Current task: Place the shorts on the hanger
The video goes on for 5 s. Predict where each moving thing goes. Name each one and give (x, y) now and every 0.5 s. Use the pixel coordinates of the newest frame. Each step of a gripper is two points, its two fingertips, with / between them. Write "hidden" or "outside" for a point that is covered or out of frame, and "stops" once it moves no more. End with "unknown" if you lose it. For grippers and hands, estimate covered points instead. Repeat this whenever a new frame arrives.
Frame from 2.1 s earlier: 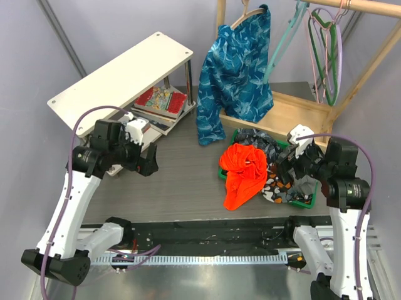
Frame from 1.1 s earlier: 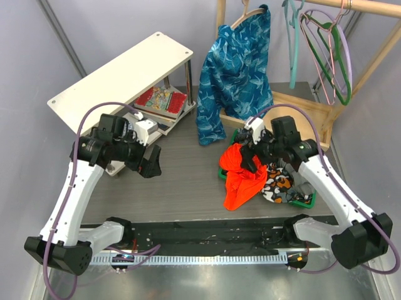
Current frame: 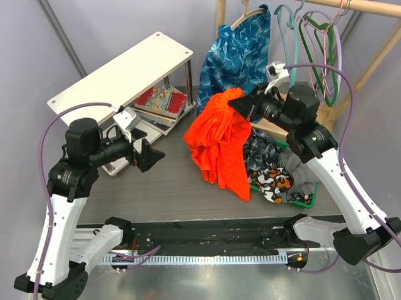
orange shorts: (221, 141) (212, 116) (211, 117) (200, 145) (192, 170) (190, 169) (186, 154) (184, 142) (192, 154) (201, 188) (201, 194)
robot's left gripper: (150, 135)/(166, 152) (180, 120)/(197, 144) (188, 115)/(192, 119) (175, 150)/(175, 150) (165, 154)/(165, 155) (163, 155)/(163, 155) (159, 152)/(159, 152) (143, 115)/(143, 115) (137, 125)/(137, 125) (162, 177)/(162, 177) (164, 197)/(164, 197)
robot's right gripper: (230, 102)/(230, 102) (218, 86)/(219, 86) (216, 88)/(216, 88) (198, 136)/(214, 129) (212, 182)/(219, 164) (206, 210)/(208, 187) (202, 172)/(203, 171) (212, 131)/(212, 130) (230, 125)/(231, 124) (230, 164)/(231, 163) (234, 195)/(234, 194)

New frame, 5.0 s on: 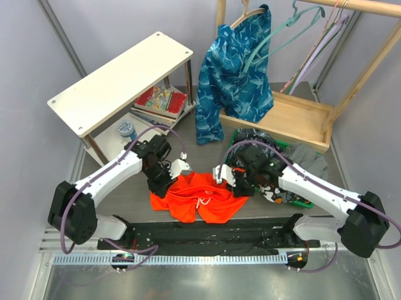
teal plastic hanger: (283, 36) (283, 35) (283, 34) (283, 35) (283, 35) (282, 34) (281, 32) (271, 56) (252, 106) (229, 158) (217, 182)
robot's left gripper: (164, 197)/(164, 197) (164, 162)/(172, 182) (162, 143)/(174, 164) (163, 137)/(177, 158) (162, 137)/(176, 158) (160, 137)/(175, 158) (161, 137)/(175, 158) (162, 142)/(176, 162) (163, 156)/(175, 176) (158, 152)/(167, 180) (175, 156)/(176, 181)
robot's right gripper: (235, 196)/(235, 194) (230, 180)/(234, 160) (237, 117)/(258, 103) (265, 45)/(287, 51) (256, 30)/(270, 42) (256, 37)/(257, 39) (255, 30)/(256, 31) (240, 70)/(240, 71) (245, 141)/(245, 141) (237, 194)/(237, 193) (232, 214)/(232, 213)

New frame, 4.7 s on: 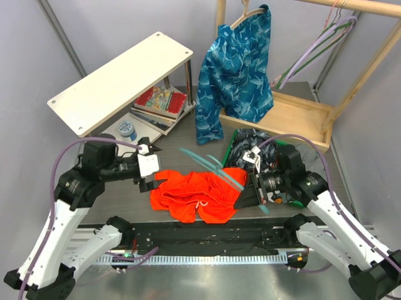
teal plastic hanger: (222, 176) (213, 188) (202, 200) (199, 192) (197, 187) (219, 189) (235, 189) (234, 189) (228, 188) (211, 183) (206, 184)
robot's left gripper: (163, 152)/(168, 178) (184, 169)/(183, 188) (178, 189)/(178, 189) (172, 181)/(172, 182) (173, 179)/(173, 179) (165, 169)/(170, 181) (164, 179)/(169, 187) (164, 187)/(167, 194) (166, 192)/(166, 192) (172, 183)/(172, 183) (158, 164)/(165, 180)
robot's right gripper: (234, 206)/(234, 206) (230, 218)/(230, 217) (222, 209)/(224, 202) (209, 169)/(218, 155) (194, 169)/(194, 168) (213, 175)/(214, 174) (232, 180)/(232, 179) (230, 179)/(230, 178) (220, 181)/(220, 180) (205, 177)/(205, 176) (199, 179)/(199, 178)

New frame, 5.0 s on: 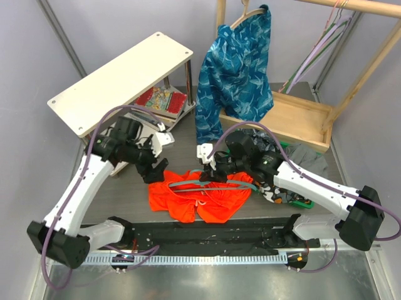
teal plastic hanger: (206, 184) (203, 183) (199, 173) (193, 158) (193, 154) (193, 154) (194, 150) (193, 145) (194, 157) (193, 163) (193, 165)
robot's left gripper: (158, 164)/(165, 180) (160, 177)/(161, 195) (169, 185)/(169, 187) (168, 177)/(170, 179) (170, 174)/(171, 176) (169, 174)/(171, 176) (168, 172)/(169, 174) (163, 168)/(164, 170) (159, 176)/(160, 178) (156, 178)/(157, 180) (164, 174)/(164, 177)
robot's right gripper: (199, 179)/(199, 178) (198, 177)/(198, 176) (195, 173)/(195, 167) (213, 176)/(218, 155) (203, 204)/(205, 181) (210, 194)/(212, 175) (231, 167)/(235, 159) (244, 153)/(244, 153) (247, 152)/(247, 152) (250, 151)/(250, 151) (244, 154)/(244, 154)

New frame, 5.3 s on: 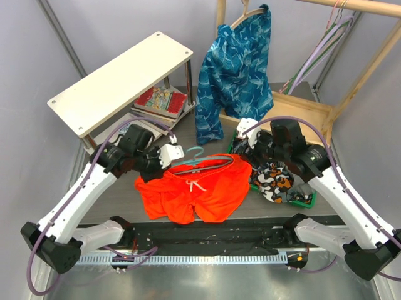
orange shorts: (195, 187) (194, 191) (195, 194) (195, 195) (205, 185) (239, 163) (250, 139) (249, 119) (247, 94) (250, 87) (249, 85)
teal plastic hanger: (194, 166) (194, 171) (196, 176) (198, 178) (222, 163) (258, 129) (265, 80) (265, 43) (266, 18) stops
robot's left gripper: (162, 174)/(162, 176) (162, 178)/(163, 181) (164, 179)/(164, 182) (165, 178)/(165, 183) (160, 142)/(173, 165) (159, 140)/(173, 162) (160, 140)/(173, 163) (160, 144)/(173, 167) (159, 149)/(171, 172) stops
robot's right gripper: (241, 157)/(248, 144) (223, 164)/(223, 149) (214, 181)/(212, 171) (217, 185)/(217, 183) (239, 179)/(240, 178) (262, 146)/(264, 146) (262, 88)/(263, 89) (257, 51)/(258, 52) (253, 25)/(254, 27) (259, 21)/(260, 23) (252, 24)/(253, 26)

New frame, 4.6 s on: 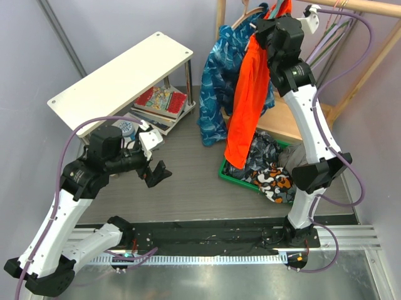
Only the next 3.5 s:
orange shorts: (251, 86) (249, 85) (249, 81) (250, 76) (250, 75) (248, 71) stops
teal plastic hanger: (271, 17) (268, 18) (265, 19) (264, 20) (264, 20) stops
robot's left gripper: (160, 150)/(172, 172) (162, 151)/(174, 173) (163, 152)/(175, 173) (164, 154)/(176, 174) (165, 155)/(177, 176) (164, 157)/(177, 174) (165, 158)/(179, 172) (154, 165)/(170, 179)
robot's right gripper: (259, 22)/(260, 23) (251, 25)/(252, 26) (242, 27)/(256, 44) (227, 100)/(245, 106) (230, 126)/(244, 127) (219, 97)/(224, 96) (216, 136)/(234, 125) (249, 175)/(264, 152)

